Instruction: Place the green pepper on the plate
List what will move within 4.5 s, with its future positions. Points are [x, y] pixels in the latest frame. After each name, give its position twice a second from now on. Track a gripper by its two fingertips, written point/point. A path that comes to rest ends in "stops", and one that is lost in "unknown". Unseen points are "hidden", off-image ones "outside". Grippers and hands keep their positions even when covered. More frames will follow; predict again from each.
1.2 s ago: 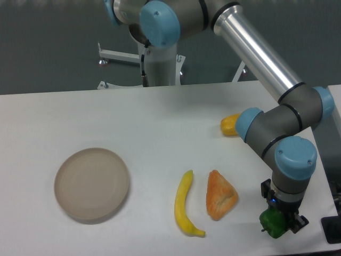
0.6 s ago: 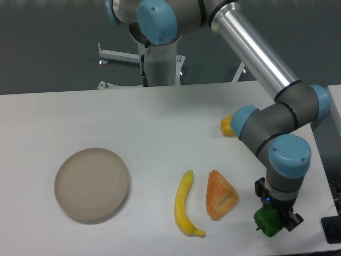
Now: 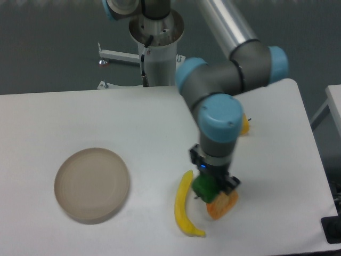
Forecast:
green pepper: [207, 187] [141, 177] [104, 175] [96, 177] [96, 181] stops
gripper: [232, 192]/[217, 178] [147, 176]/[131, 165] [113, 173]/[98, 163] [105, 178]/[92, 167] [105, 182]/[93, 171] [106, 183]/[93, 172] [105, 184]/[92, 172] [107, 185]/[88, 169] [111, 183]/[92, 163] [168, 183]/[148, 163]

